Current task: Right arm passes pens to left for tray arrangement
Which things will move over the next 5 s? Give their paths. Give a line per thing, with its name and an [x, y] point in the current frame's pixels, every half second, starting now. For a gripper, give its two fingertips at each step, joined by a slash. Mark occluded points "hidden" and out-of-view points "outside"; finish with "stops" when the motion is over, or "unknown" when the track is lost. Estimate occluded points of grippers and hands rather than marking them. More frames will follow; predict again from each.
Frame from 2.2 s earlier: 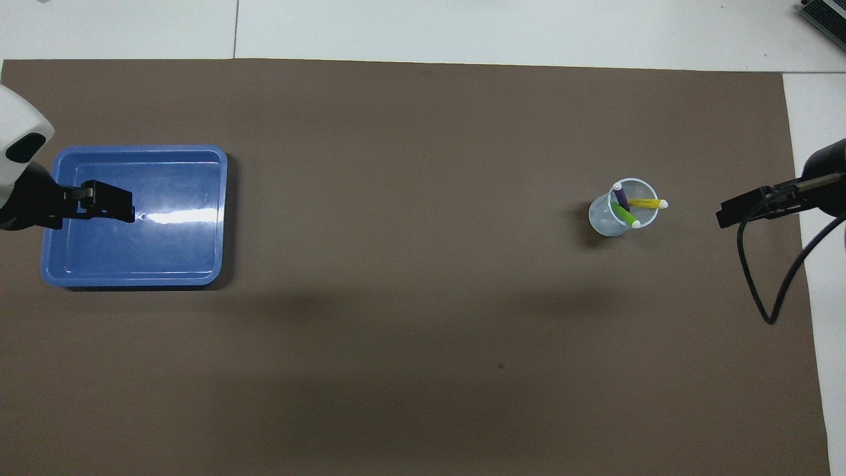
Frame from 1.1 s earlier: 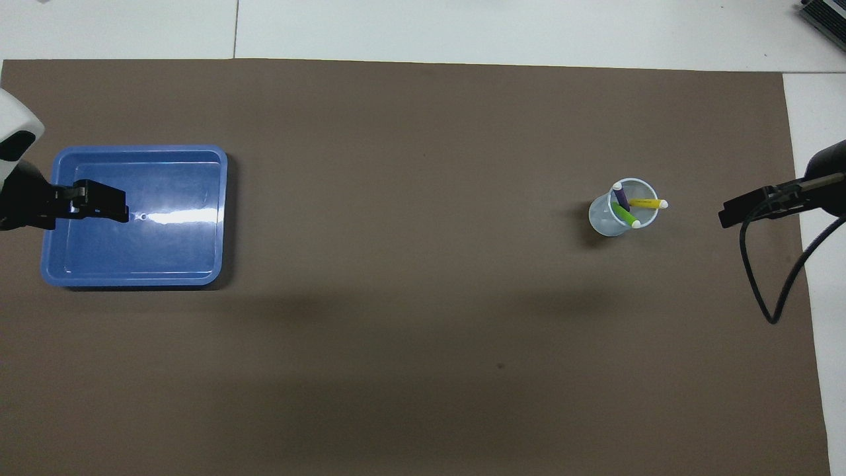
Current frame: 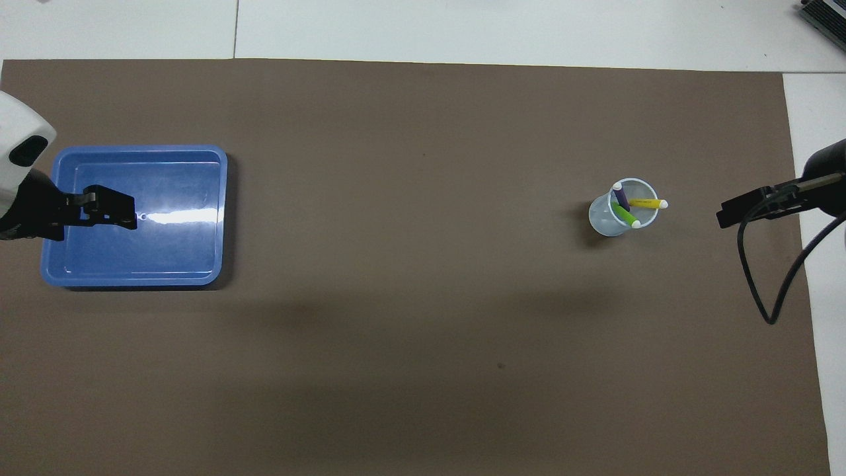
robot's left gripper: [131, 216]/[62, 229] [154, 212]/[88, 237] [183, 209]/[129, 251] [218, 208]/[182, 261] [224, 195]/[203, 256] [253, 196]/[243, 259] [256, 188]/[253, 252] [271, 193]/[267, 257] [292, 198]/[292, 262] stops
robot's right gripper: [787, 207]/[723, 219] [785, 207]/[721, 219] [784, 208]/[720, 220] [781, 206]/[717, 219] [771, 210]/[709, 222] [717, 195]/[665, 208] [688, 188]/[648, 199] [671, 202]/[643, 209] [666, 204]/[647, 209] [661, 205]/[652, 208] [671, 200]/[662, 203]

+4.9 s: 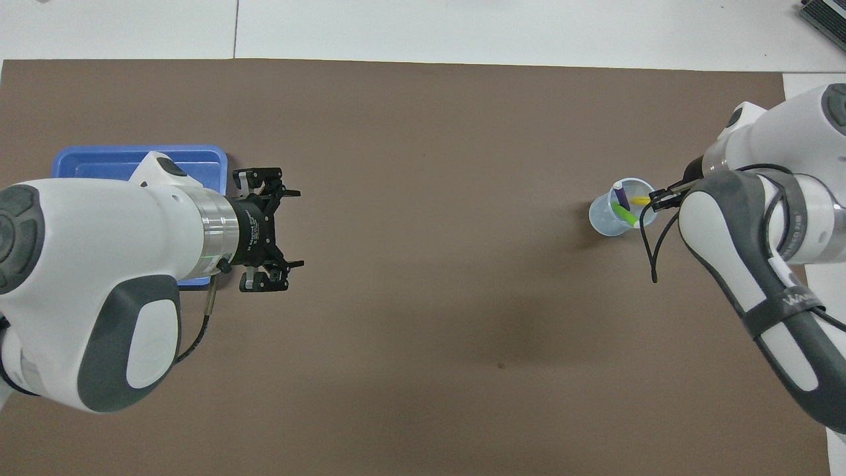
yellow pen: [644, 201] [655, 198] [662, 197] [547, 199] [471, 201] [453, 210] [454, 207] [448, 210] stops
robot's left gripper: [292, 195]/[296, 258] [300, 198]/[303, 261] [316, 207]/[322, 270] [343, 211]/[356, 274] [416, 226]/[437, 288] [446, 223]/[467, 281] [419, 190]/[447, 247] [426, 192]/[452, 250] [436, 200]/[460, 255] [437, 202]/[455, 242] [442, 208]/[447, 220]
robot's right gripper: [664, 203]/[655, 205] [698, 199]/[688, 202] [690, 198]/[680, 200] [564, 203]/[554, 201] [488, 207]/[478, 203] [470, 219]/[460, 215] stops

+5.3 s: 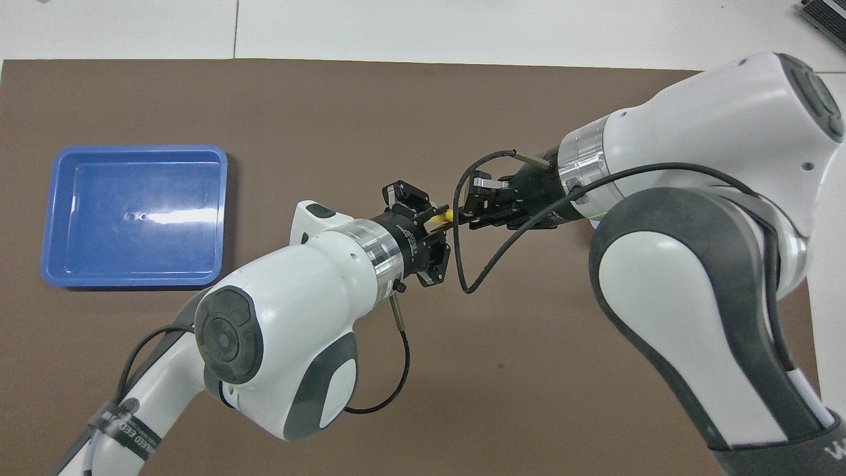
yellow pen: [449, 217] [448, 217] [443, 216] [397, 212] [293, 215] [214, 222] [174, 224] [159, 223] [140, 221] [115, 213] [102, 208]
robot's left gripper: [443, 207]/[448, 220] [442, 208]/[446, 219] [431, 204]/[434, 216] [366, 199]/[366, 210] [284, 208]/[279, 217] [202, 211]/[193, 217] [152, 215]/[142, 218] [162, 217]/[153, 219] [139, 215]/[130, 216] [110, 203]/[100, 204] [95, 203]/[86, 203]
robot's right gripper: [472, 220]/[461, 216] [472, 221]/[458, 216] [506, 218]/[456, 199] [582, 200]/[526, 183] [656, 192]/[601, 198] [681, 195]/[629, 211] [676, 194]/[626, 209] [667, 203]/[622, 219] [653, 216]/[625, 227] [649, 217]/[627, 226] [647, 219]/[629, 226]

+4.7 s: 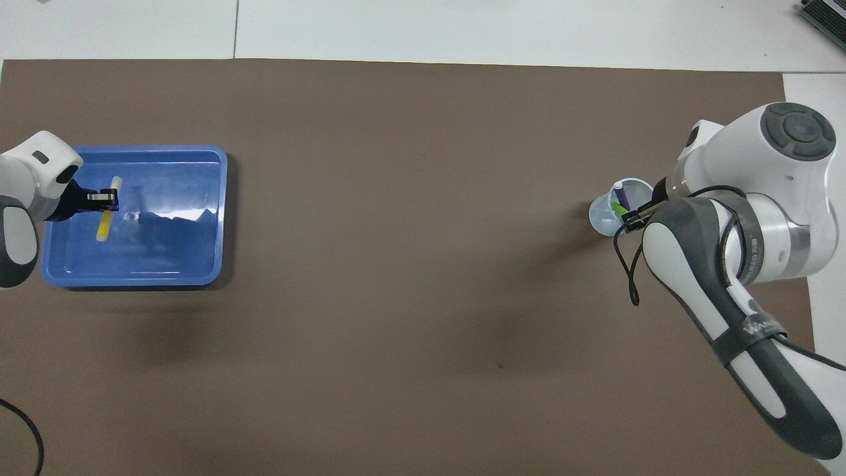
green pen: [624, 214] [624, 214] [624, 213] [628, 209] [618, 205] [608, 201] [560, 196] [521, 192] [521, 191] [518, 190] [513, 190]
robot's left gripper: [95, 204]/[85, 205] [100, 202]/[90, 203] [115, 200]/[74, 202] [148, 167]/[101, 182] [223, 164]/[188, 202] [315, 185]/[292, 235] [422, 222]/[411, 277] [447, 195]/[454, 253] [498, 191]/[516, 247] [506, 193]/[524, 249] [494, 173]/[514, 228]
robot's right gripper: [648, 218]/[628, 226] [645, 220]/[630, 227] [641, 222]/[632, 225] [650, 219]/[641, 222] [675, 216]/[666, 219] [632, 214]/[623, 214] [563, 204]/[554, 200] [535, 205]/[526, 200] [534, 205]/[525, 200] [535, 204]/[525, 199] [527, 206]/[518, 202]

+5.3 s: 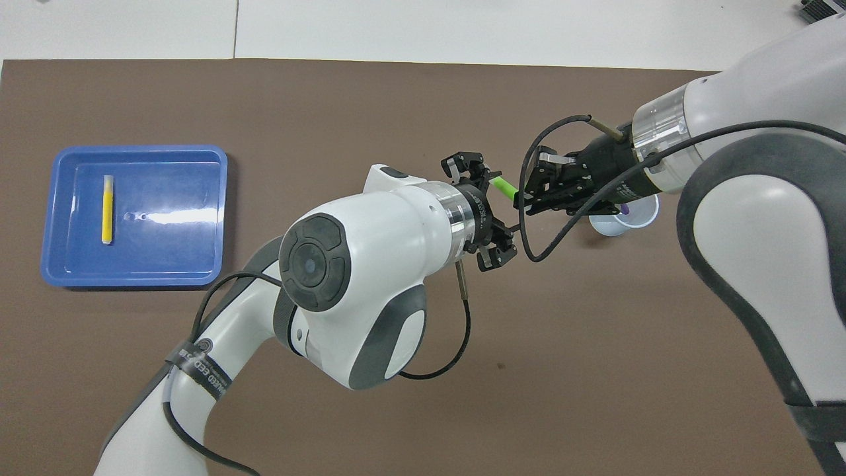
green pen: [512, 192] [512, 192] [511, 194] [508, 198] [506, 203] [502, 206] [493, 204] [455, 200] [357, 194] [232, 191] [167, 204]
robot's left gripper: [495, 174]/[513, 223] [501, 181]/[518, 223] [505, 185]/[516, 212] [510, 188]/[520, 211] [512, 193]/[517, 207] [513, 190]/[517, 202] [494, 197]/[495, 209] [450, 194]/[449, 206] [337, 177]/[333, 187] [237, 186]/[229, 192] [163, 207]/[154, 209]
robot's right gripper: [527, 207]/[518, 202] [527, 206]/[518, 202] [528, 208]/[518, 203] [529, 210]/[520, 205] [533, 206]/[524, 201] [550, 211]/[512, 190] [566, 209]/[516, 184] [644, 192]/[592, 171] [698, 185]/[645, 182] [670, 188]/[618, 198] [642, 182]/[597, 194]

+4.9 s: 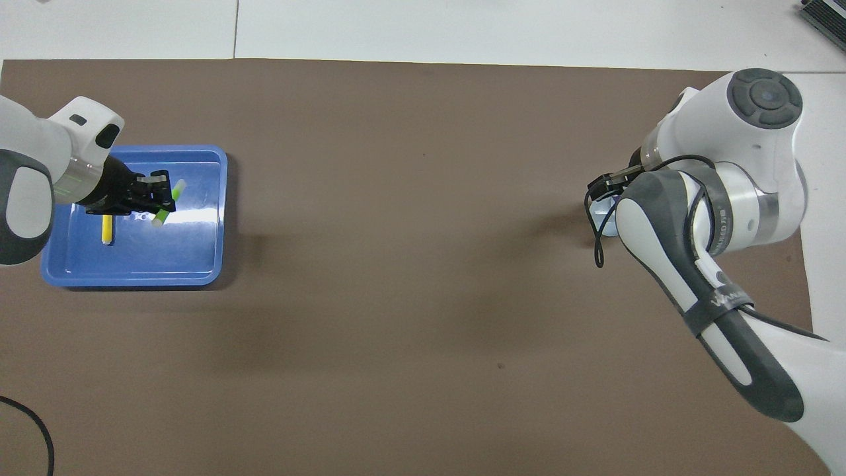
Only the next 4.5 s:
green pen: [168, 204] [165, 206] [170, 211] [177, 222] [180, 228] stops
robot's left gripper: [171, 204]/[162, 207] [169, 210]/[160, 212] [171, 214]/[162, 216] [180, 228]/[172, 231] [189, 231]/[169, 237] [186, 212]/[140, 225] [220, 195]/[180, 223] [264, 197]/[231, 238] [278, 204]/[247, 247] [283, 205]/[251, 248]
robot's right gripper: [646, 182]/[600, 195] [635, 184]/[603, 193] [629, 187]/[605, 193] [624, 188]/[609, 193] [629, 187]/[615, 191] [635, 185]/[618, 189] [634, 179]/[618, 184] [635, 173]/[614, 180] [631, 175]/[616, 180] [629, 176]/[620, 179]

